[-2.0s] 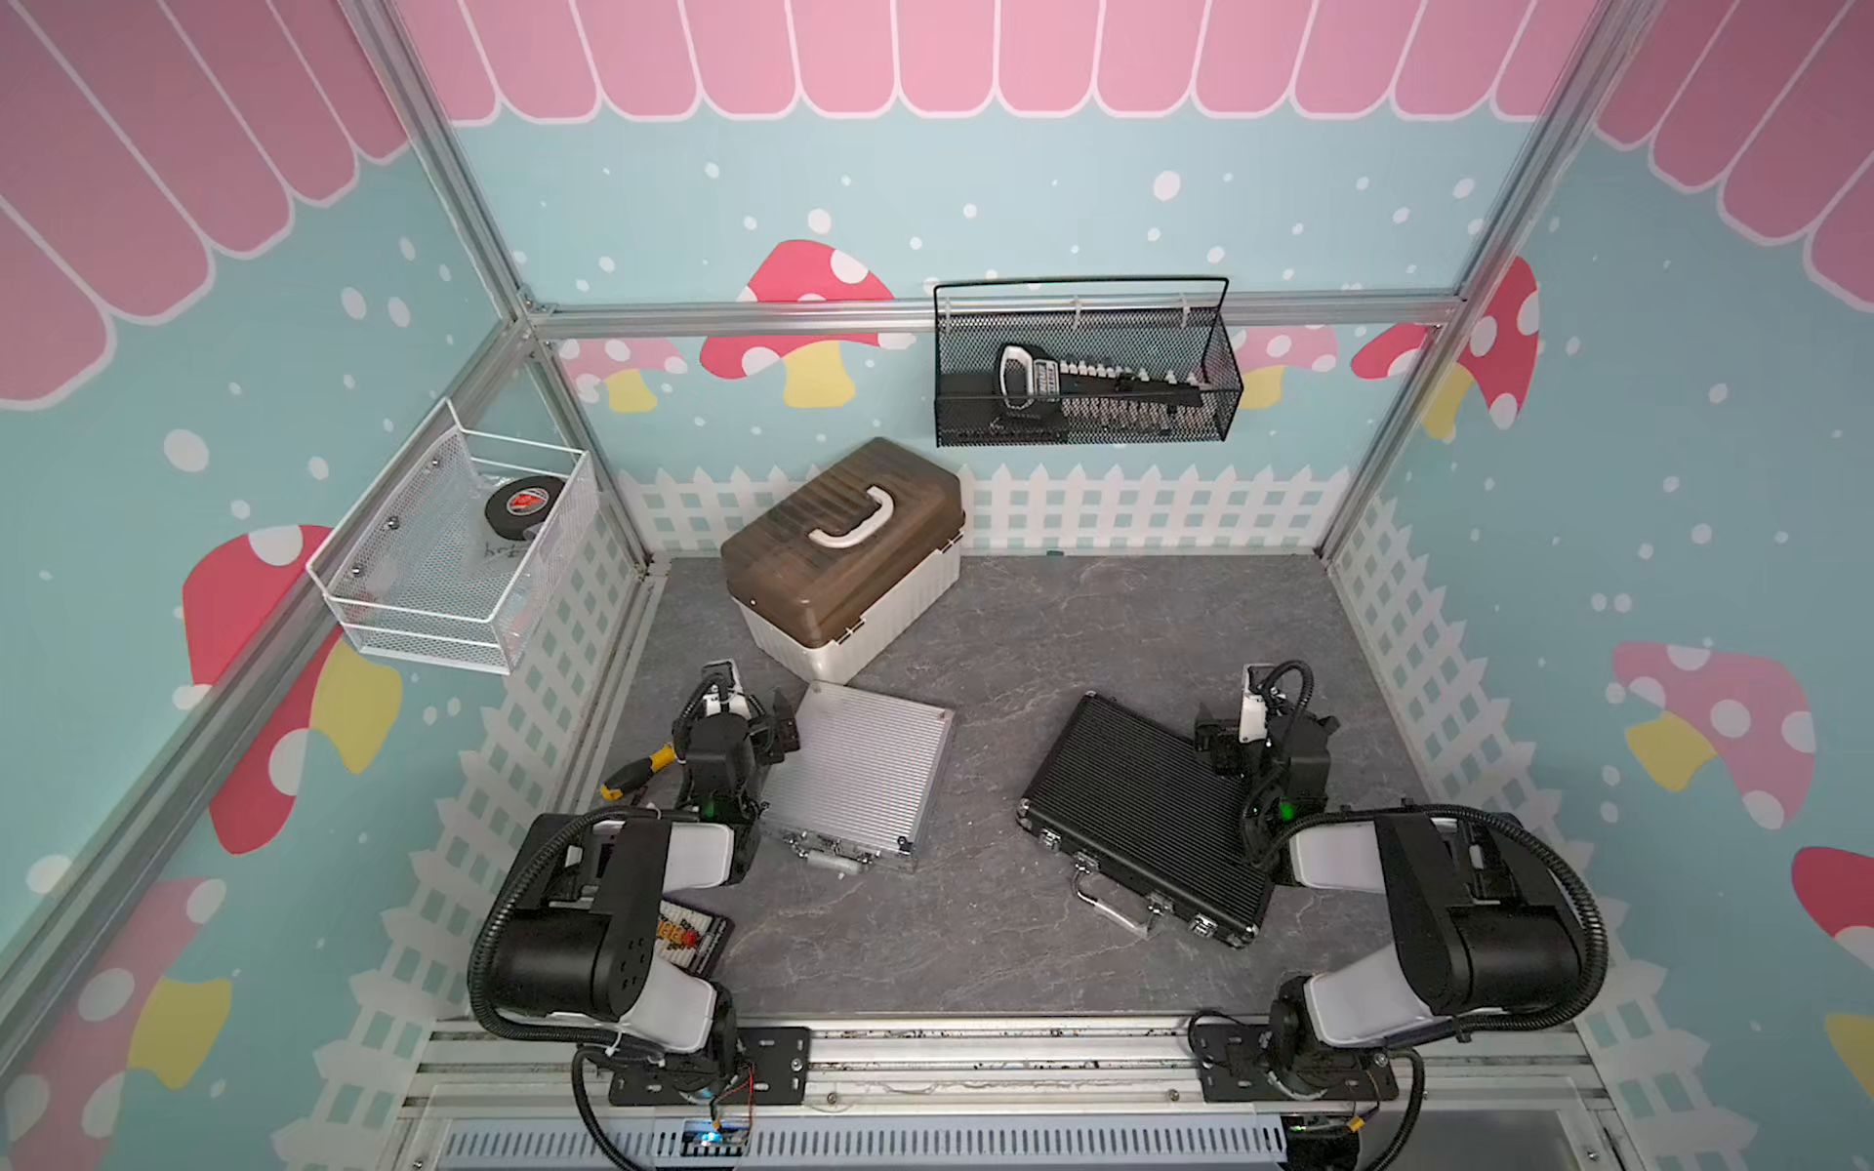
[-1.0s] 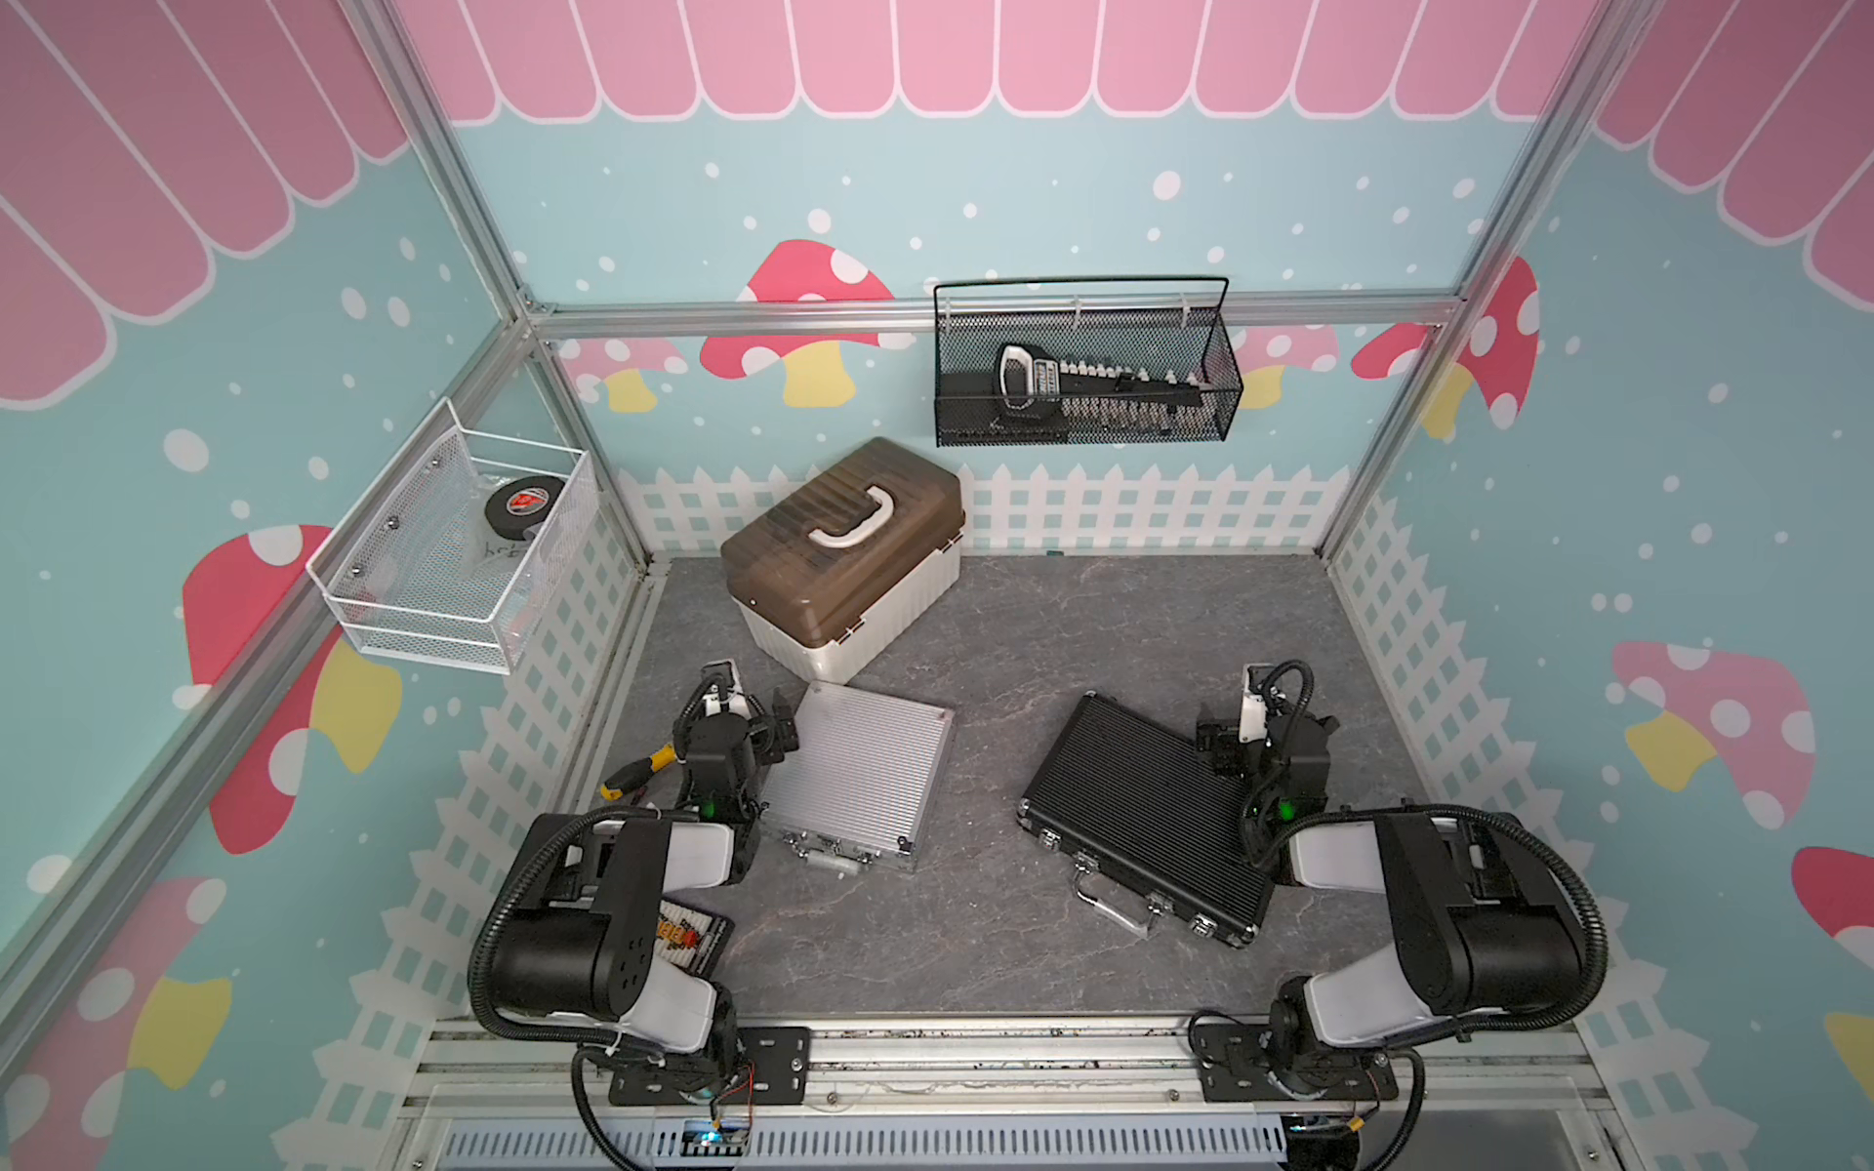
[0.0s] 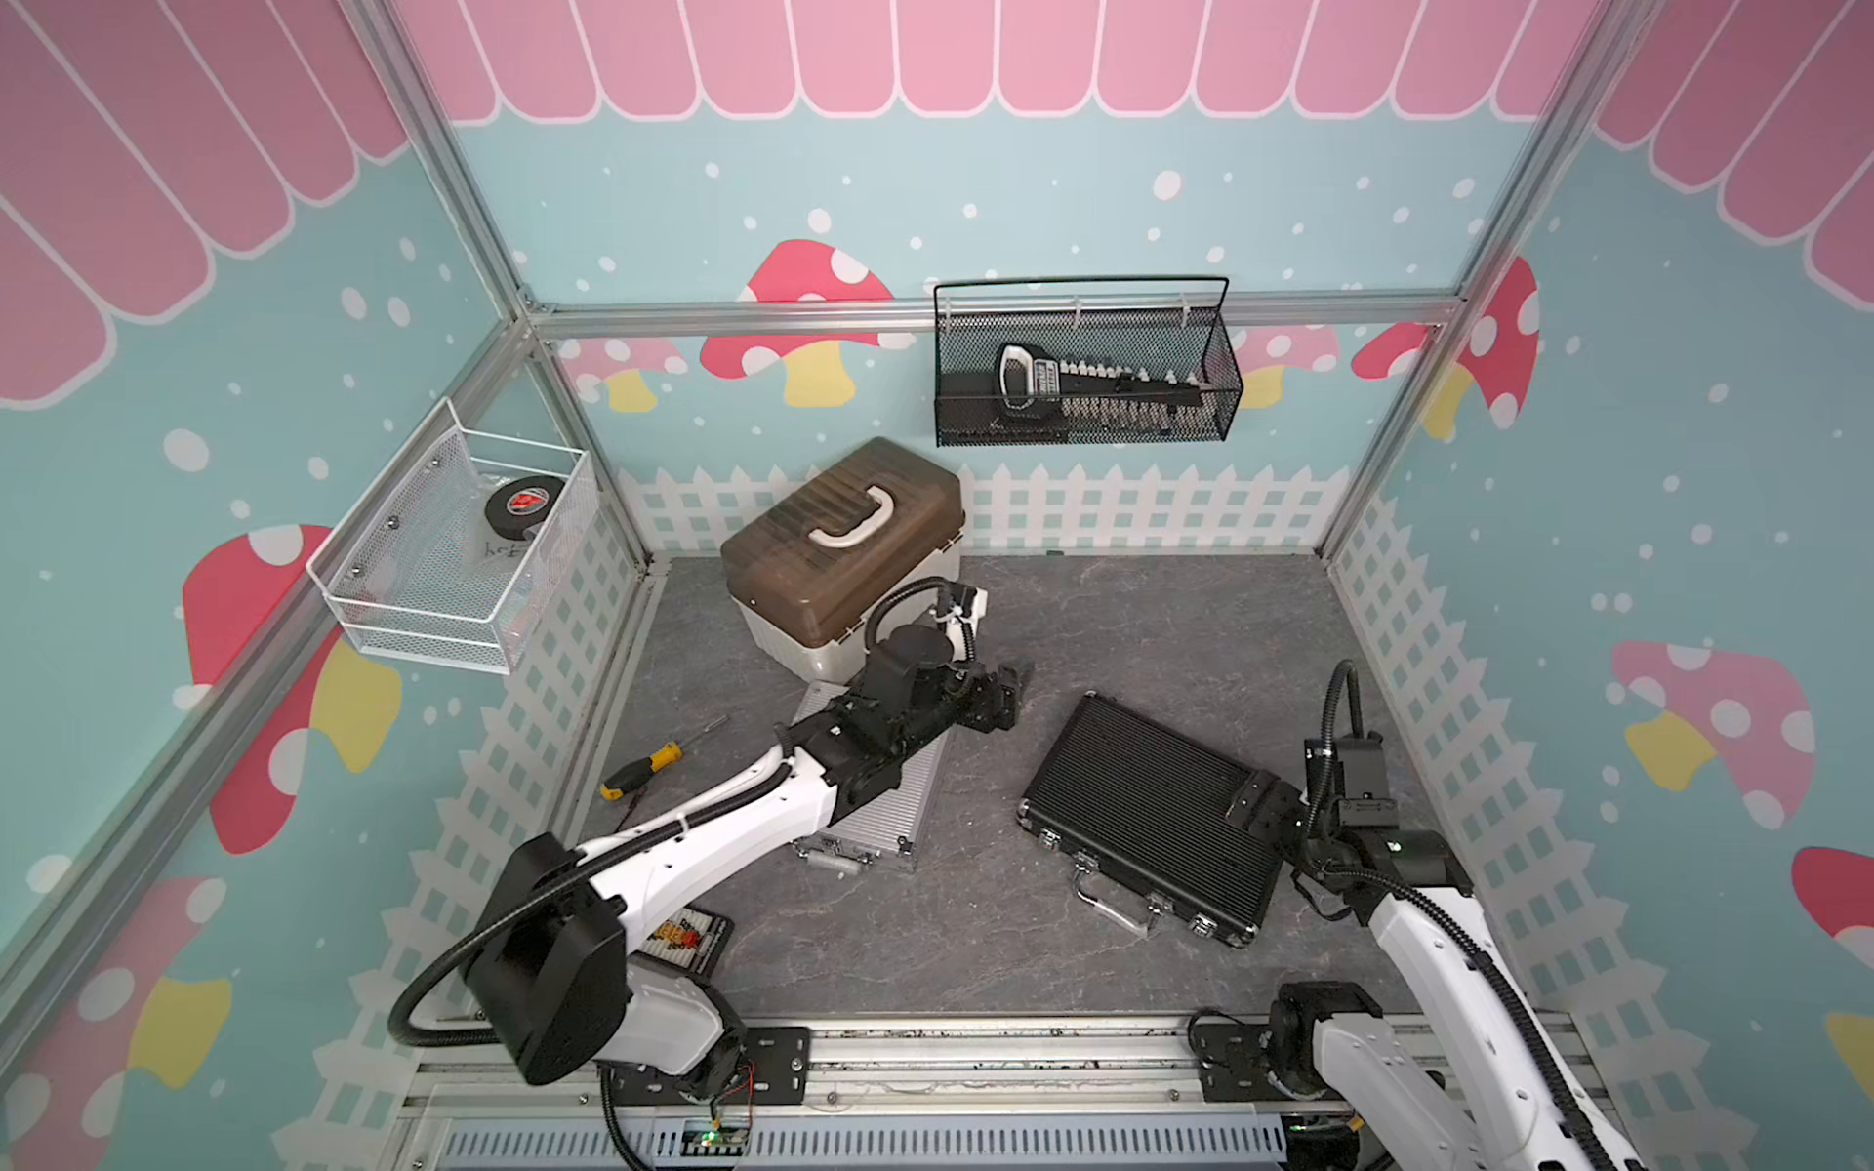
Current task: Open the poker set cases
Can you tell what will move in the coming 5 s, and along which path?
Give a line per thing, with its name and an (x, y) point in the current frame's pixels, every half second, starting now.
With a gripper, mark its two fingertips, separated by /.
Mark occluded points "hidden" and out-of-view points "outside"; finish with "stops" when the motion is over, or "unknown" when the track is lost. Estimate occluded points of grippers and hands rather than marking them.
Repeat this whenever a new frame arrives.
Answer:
black poker case: (1157, 817) (1148, 808) (1101, 758) (1083, 734) (1081, 732) (1081, 732) (1083, 732) stops
robot's left gripper: (968, 648)/(1029, 665) (1027, 725)/(1080, 732) (1016, 724)/(1066, 722) (994, 698)/(1048, 695) (969, 695)/(1026, 691) (967, 721)/(1024, 714) (973, 737)/(1026, 725) (980, 736)/(1032, 722) (983, 736)/(1034, 721) (974, 677)/(1036, 693) (1067, 795)/(1064, 863)
robot's right gripper: (1240, 797)/(1304, 843) (1207, 822)/(1262, 862) (1165, 729)/(1208, 761) (1162, 661)/(1216, 694) (1154, 751)/(1198, 769) (1107, 820)/(1137, 834) (1093, 816)/(1122, 830) (1097, 817)/(1112, 828) stops

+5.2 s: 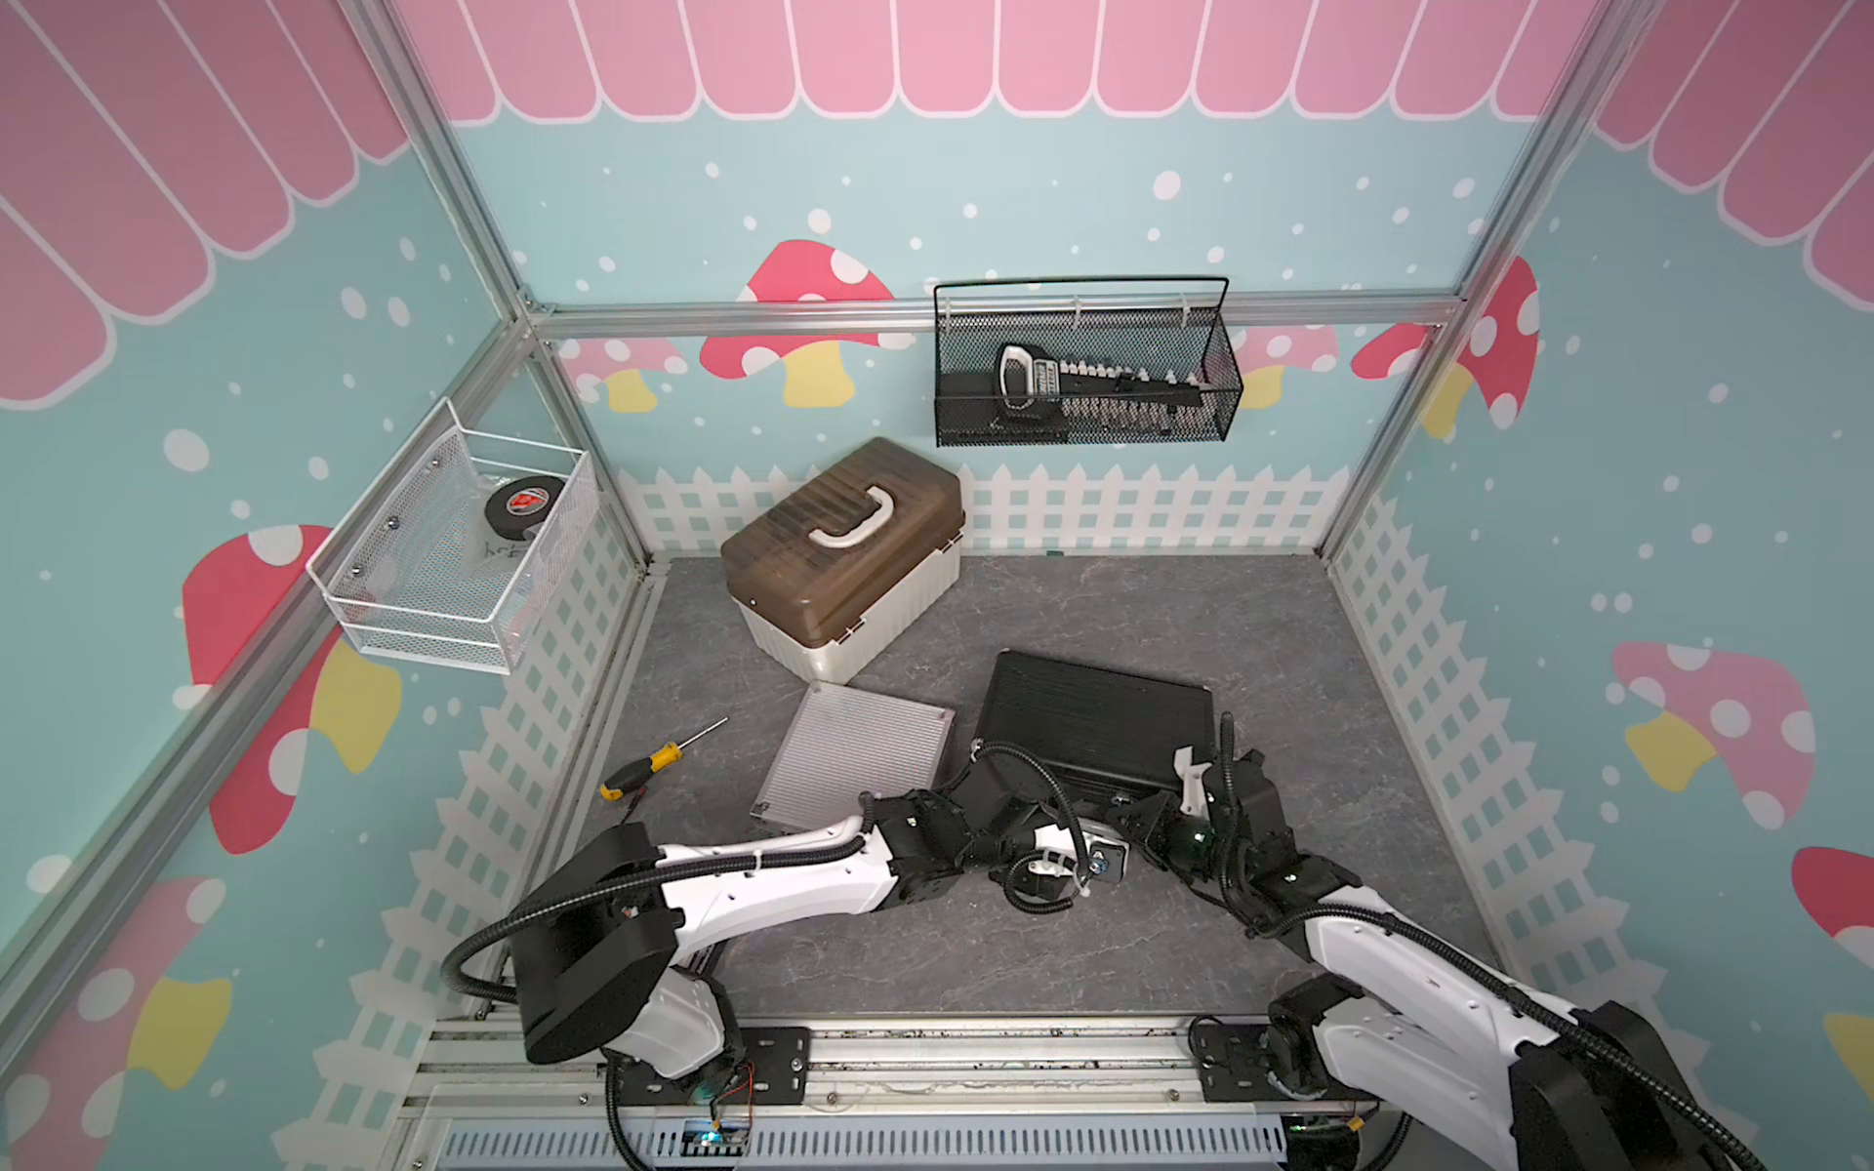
robot's left gripper: (1080, 800)/(1072, 864) (1088, 791)/(1083, 836) (1089, 780)/(1086, 814) (1093, 774)/(1090, 811) (1091, 774)/(1089, 806) (1093, 786)/(1092, 789) (1098, 774)/(1097, 780) (1084, 779)/(1084, 786) (1093, 758)/(1093, 764) (1096, 753)/(1096, 760) (1103, 743)/(1103, 750)
robot's right gripper: (1111, 814)/(1115, 818) (1115, 810)/(1118, 814) (1119, 808)/(1122, 812) (1123, 802)/(1126, 807) (1121, 797)/(1124, 801) (1123, 794)/(1126, 798) (1141, 752)/(1162, 766) (1199, 737)/(1244, 729) (1207, 755)/(1242, 712) (1195, 780)/(1213, 733) (1189, 775)/(1206, 729)

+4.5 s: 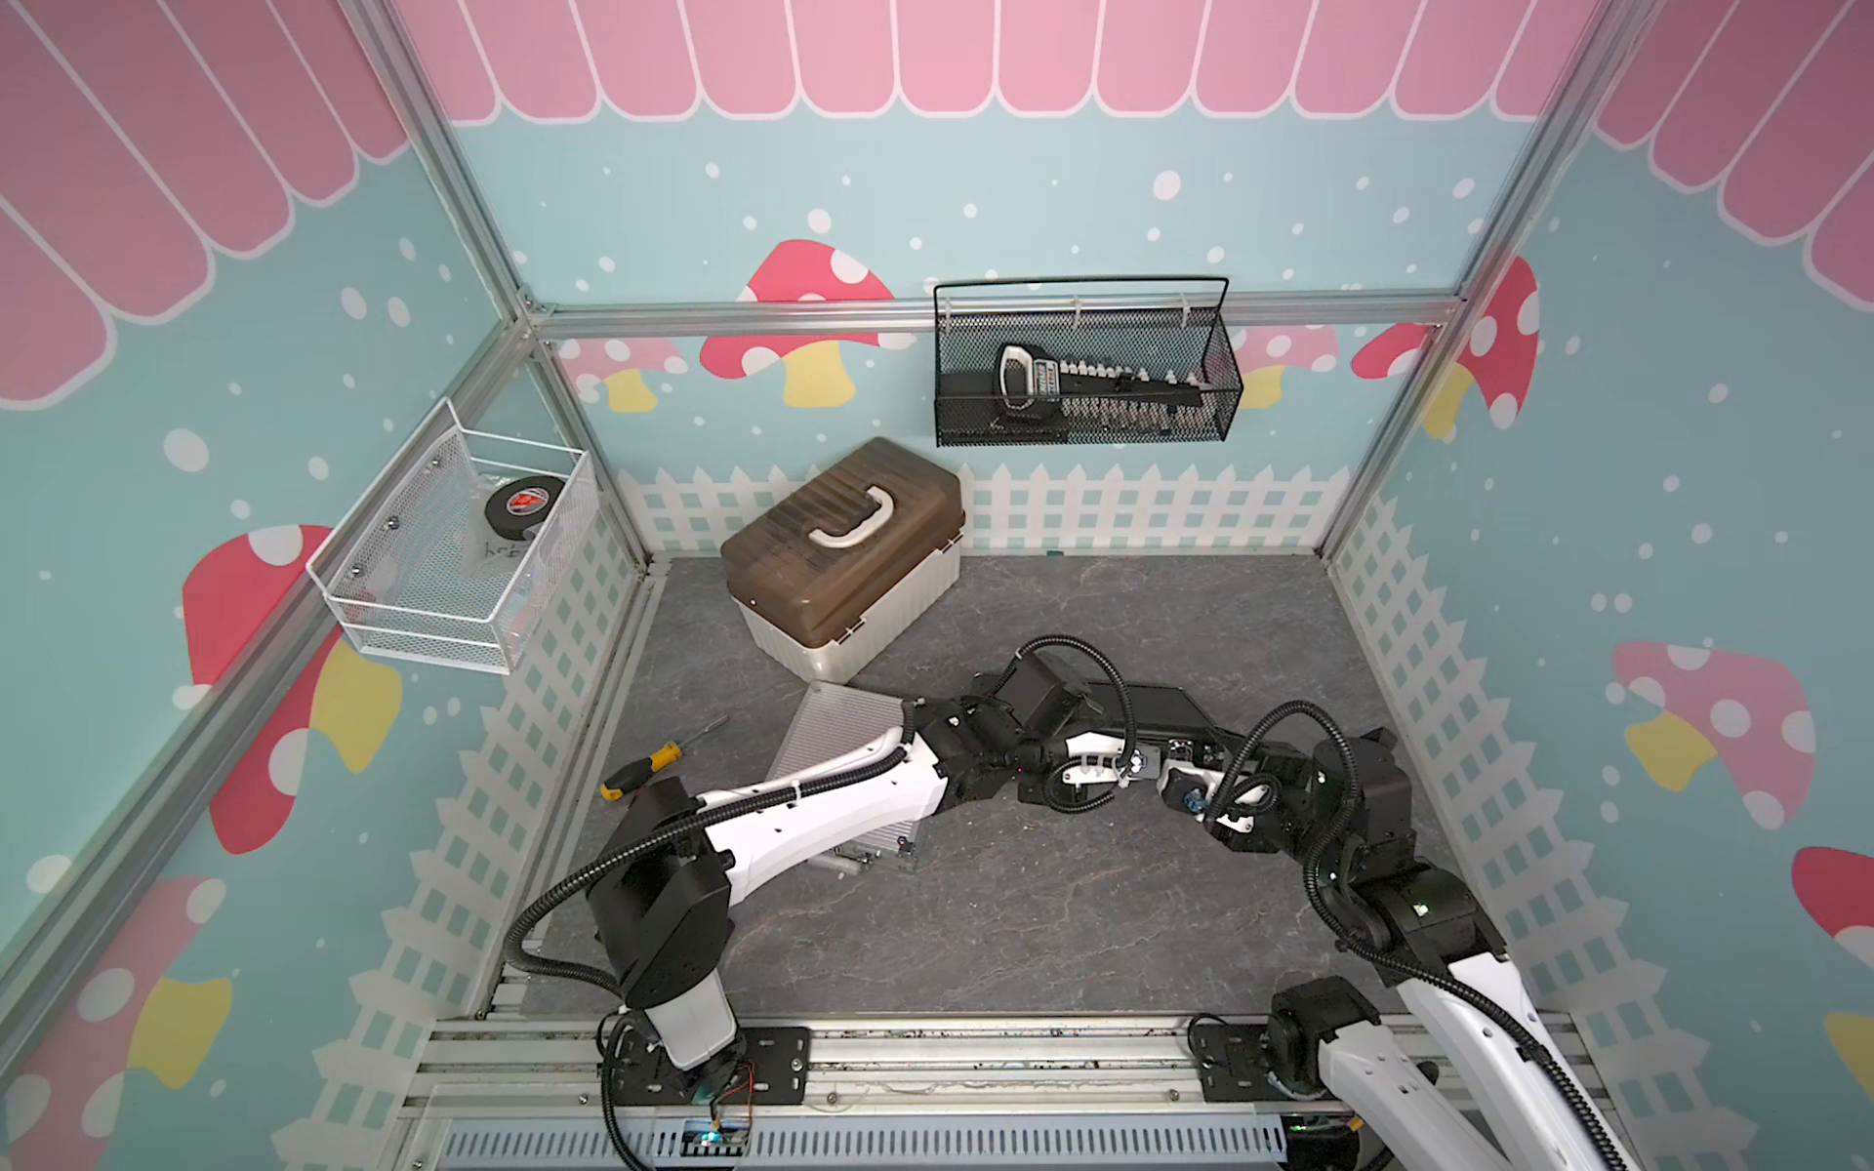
black poker case: (1089, 738) (1097, 741) (1105, 744) (1116, 747) (1115, 747) (1096, 751) (1080, 777) (1078, 823) (1079, 799) (1082, 776) (1083, 776)

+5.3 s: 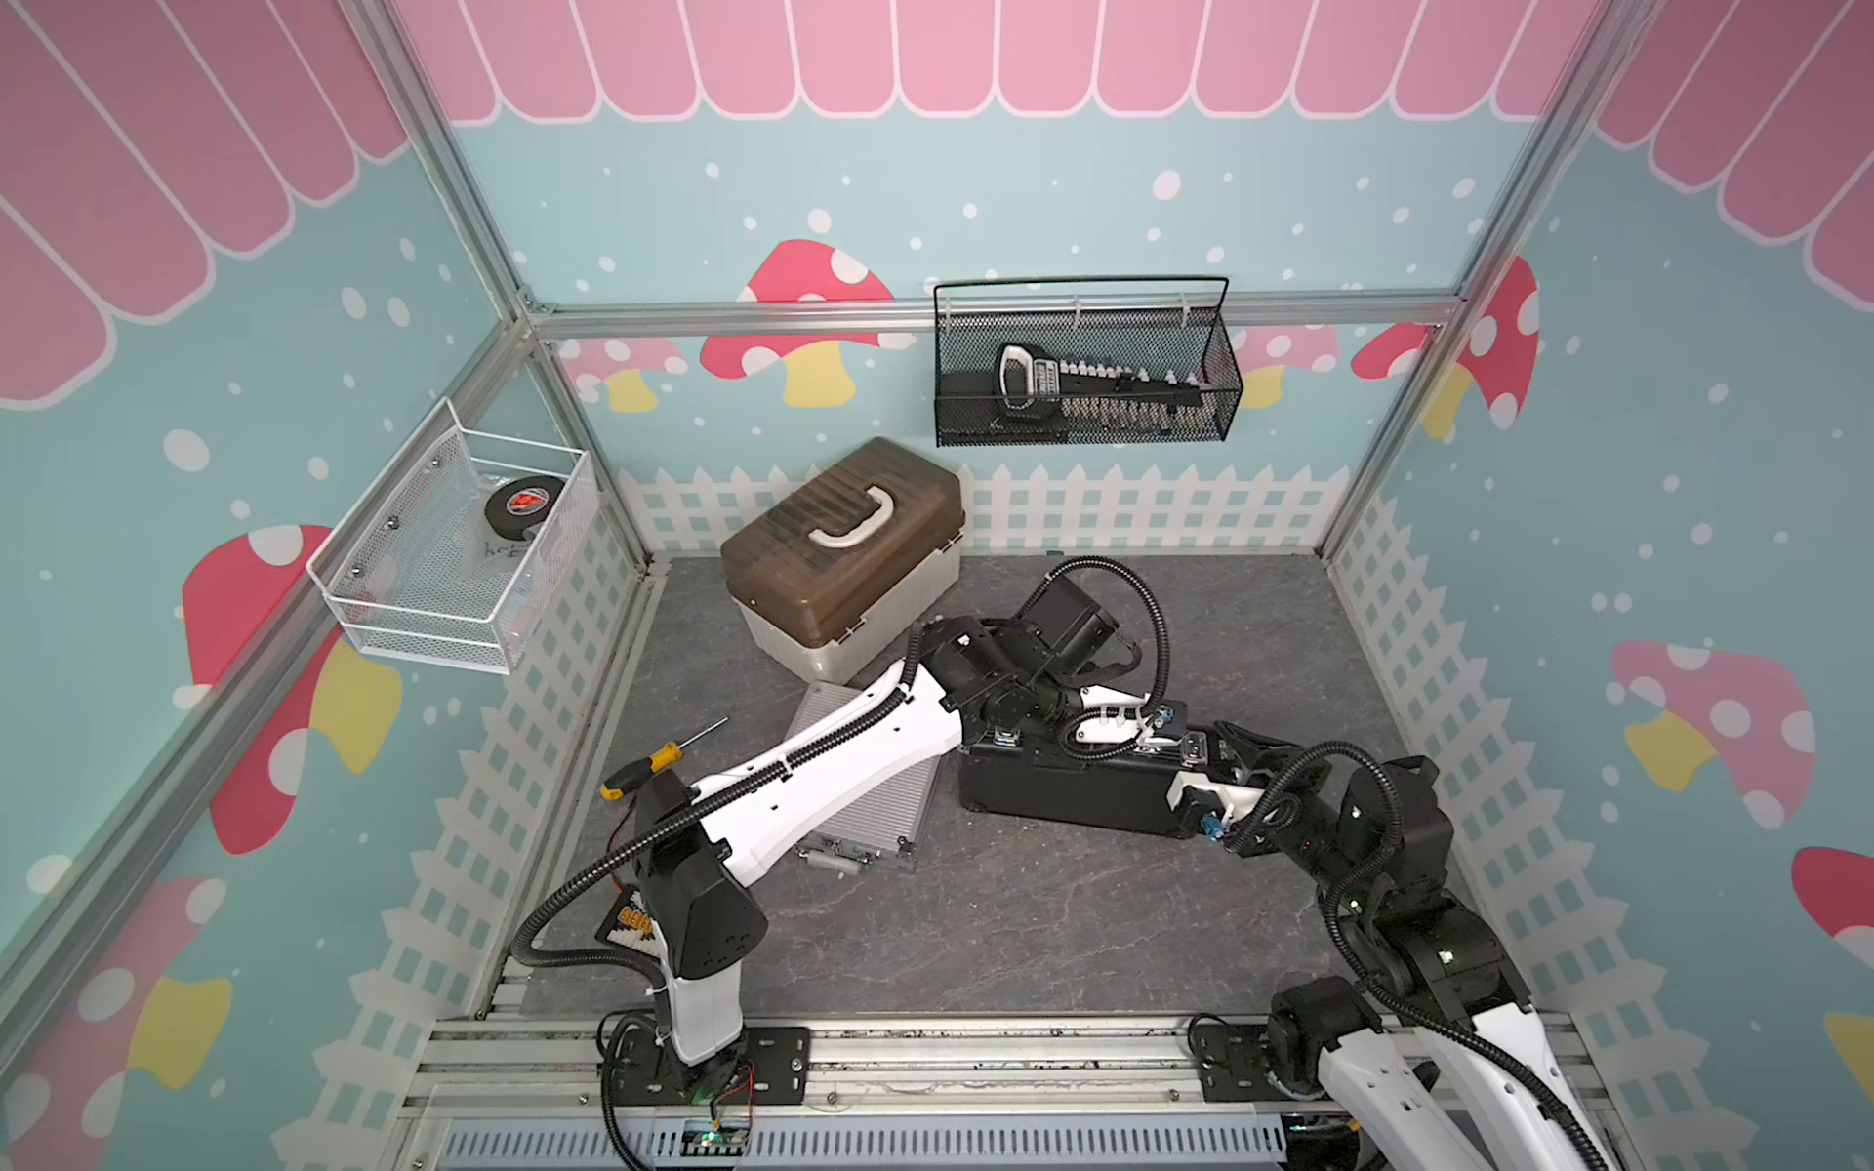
black poker case: (1083, 776) (1085, 776) (1086, 775) (1084, 774) (1089, 779) (1098, 861) (1092, 869) (1089, 773) stops
robot's left gripper: (1103, 736)/(1102, 743) (1106, 736)/(1105, 743) (1109, 734)/(1108, 741) (1111, 728)/(1110, 735) (1110, 757)/(1109, 764) (1109, 790)/(1107, 797) (1107, 768)/(1106, 775) (1118, 743)/(1117, 750) (1096, 783)/(1095, 790) (1083, 787)/(1082, 794) (1079, 778)/(1079, 785)
robot's right gripper: (1201, 765)/(1220, 726) (1199, 760)/(1214, 724) (1197, 750)/(1209, 715) (1200, 731)/(1213, 697) (1212, 714)/(1235, 680) (1201, 774)/(1231, 712) (1179, 774)/(1212, 711) (1176, 786)/(1209, 718) (1156, 806)/(1173, 738) (1132, 812)/(1146, 742) (1126, 806)/(1146, 737)

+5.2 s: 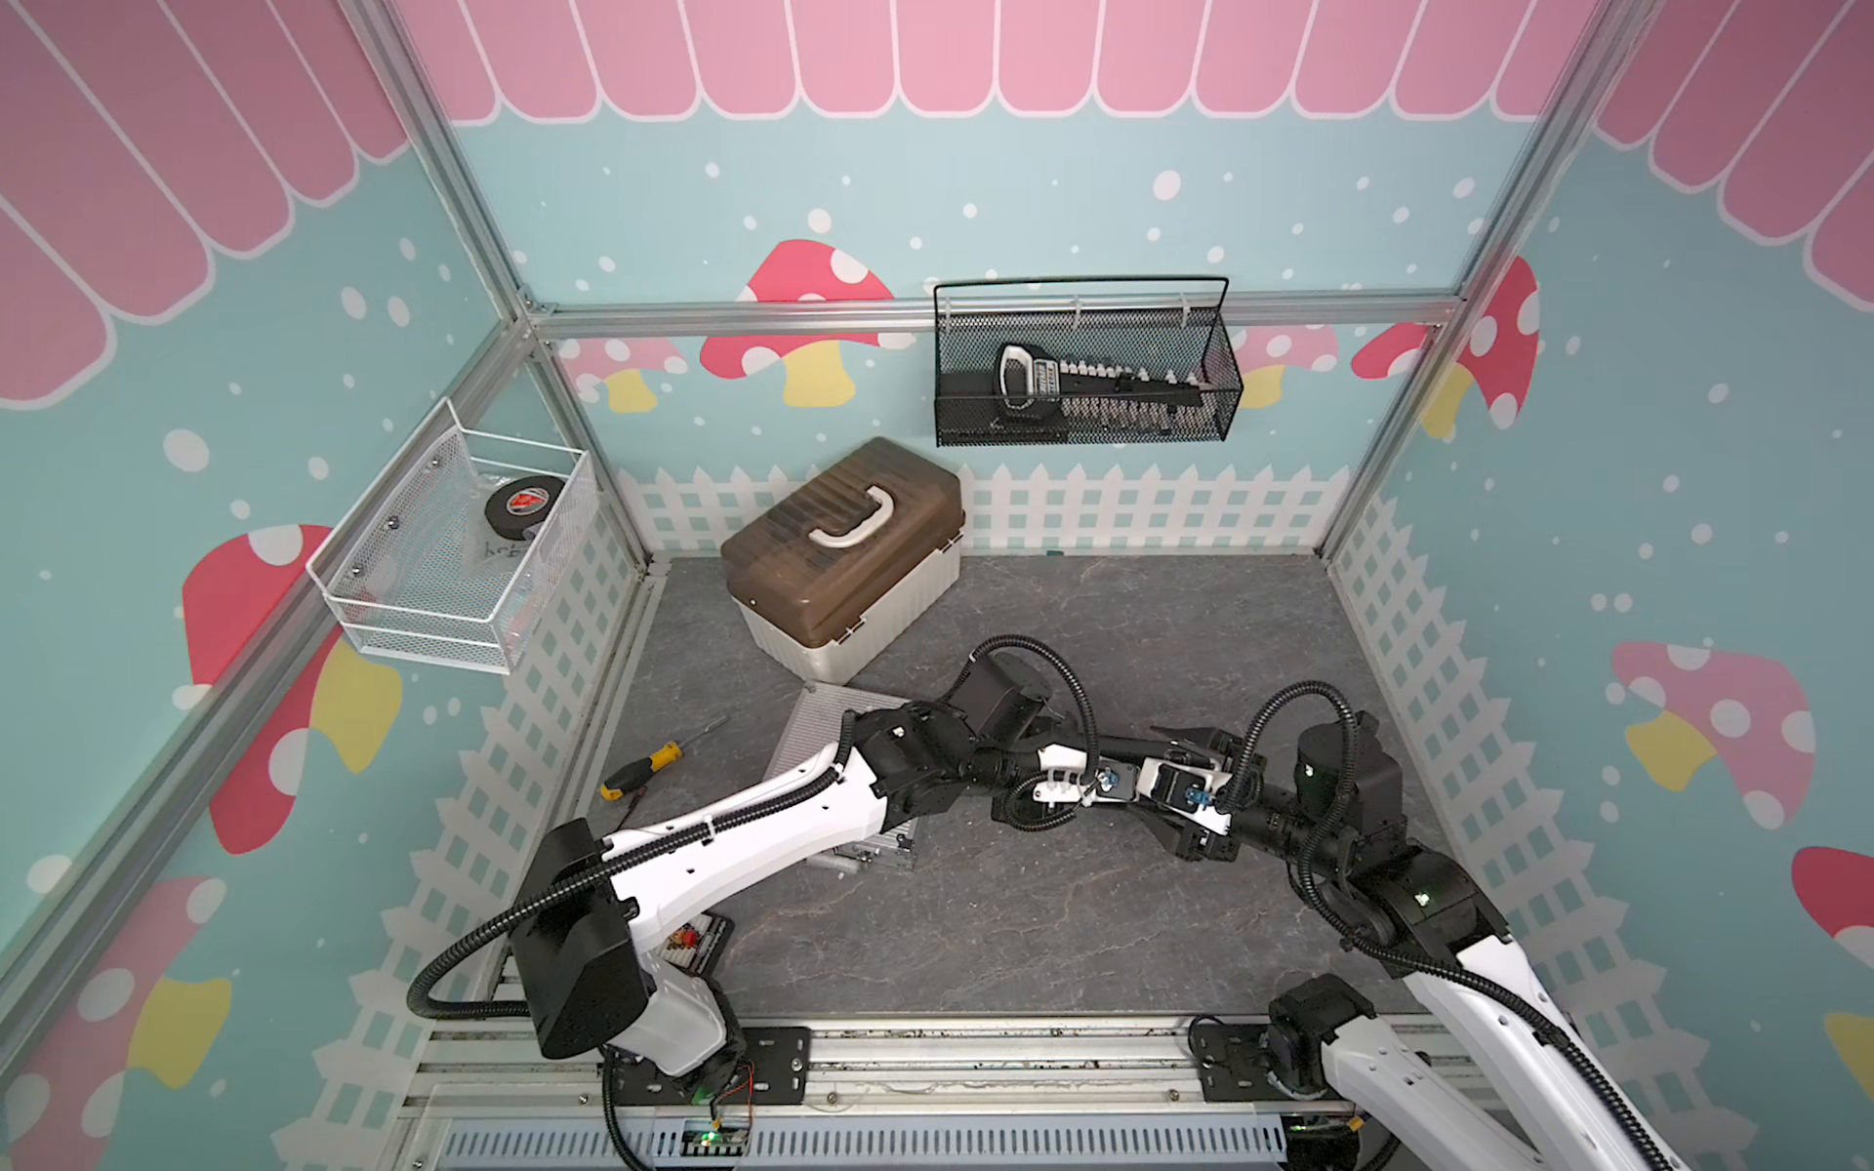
robot's left gripper: (1088, 776)/(1087, 783) (1106, 767)/(1105, 774) (1104, 779)/(1103, 786) (1109, 780)/(1108, 788) (1109, 785)/(1108, 792) (1110, 781)/(1109, 788) (1106, 707)/(1107, 768) (1045, 711)/(1037, 762) (1007, 708)/(1001, 760) (962, 782)/(956, 833) (963, 767)/(959, 819)
robot's right gripper: (1130, 805)/(1153, 735) (1141, 824)/(1162, 751) (1140, 812)/(1156, 739) (1144, 819)/(1150, 757) (1142, 818)/(1145, 764) (1140, 809)/(1147, 757) (1156, 793)/(1174, 746) (1146, 815)/(1156, 781) (1128, 801)/(1135, 781) (1098, 881)/(1098, 860) (1094, 898)/(1093, 878)

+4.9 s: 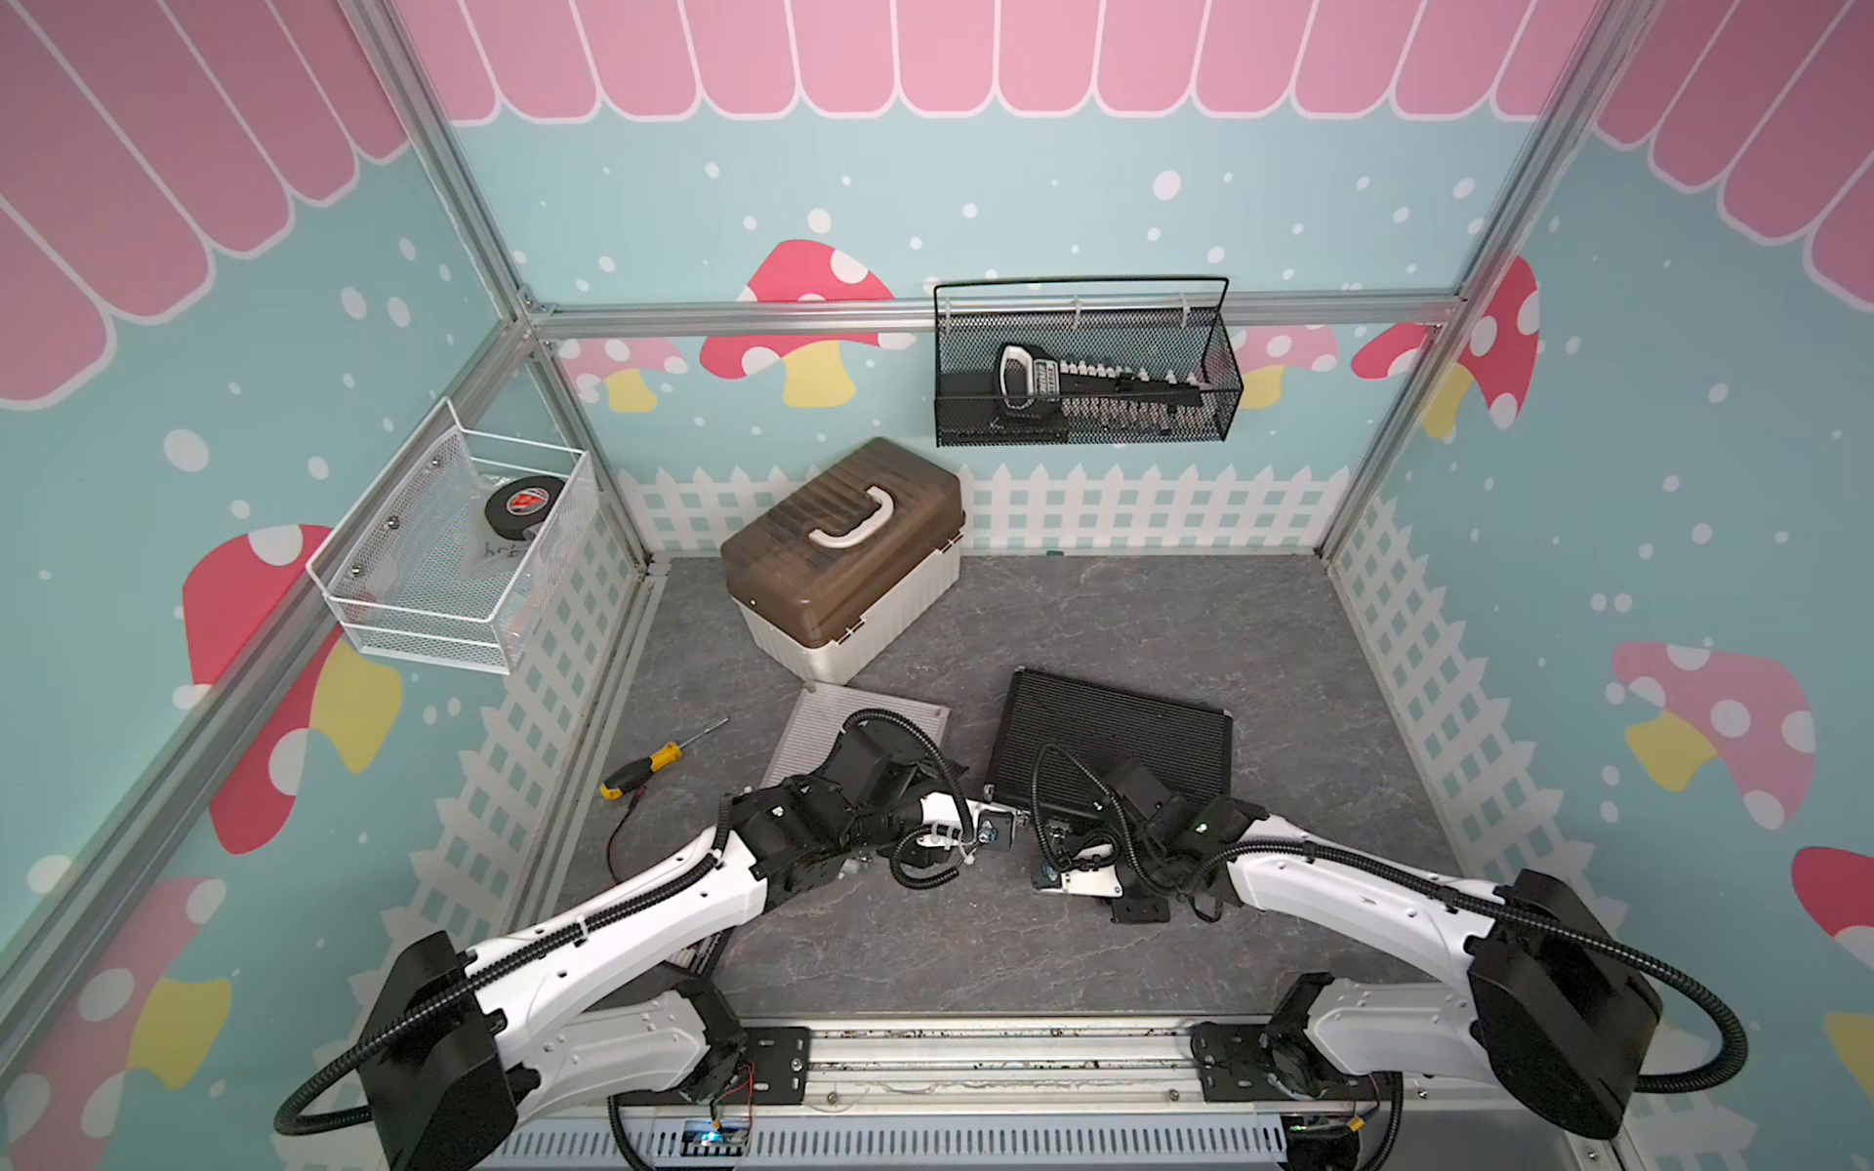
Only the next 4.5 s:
black poker case: (1107, 764) (1107, 764) (1105, 773) (1103, 782) (1101, 790) (1100, 802) (1097, 808) (1096, 807) (1100, 800) (1106, 786)
robot's left gripper: (965, 771)/(960, 823) (958, 762)/(956, 814) (946, 756)/(951, 810) (942, 738)/(949, 791) (973, 778)/(961, 839) (1000, 806)/(983, 869) (1002, 757)/(1020, 821) (968, 845)/(1005, 871) (989, 869)/(1028, 886) (1005, 874)/(1042, 889)
robot's right gripper: (1098, 895)/(1096, 878) (1093, 891)/(1091, 860) (1068, 882)/(1068, 864) (1064, 891)/(1064, 886) (1062, 874)/(1063, 869) (1063, 864)/(1064, 862) (1074, 853)/(1096, 830) (1105, 908)/(1140, 899) (1107, 912)/(1147, 908) (1093, 887)/(1136, 884)

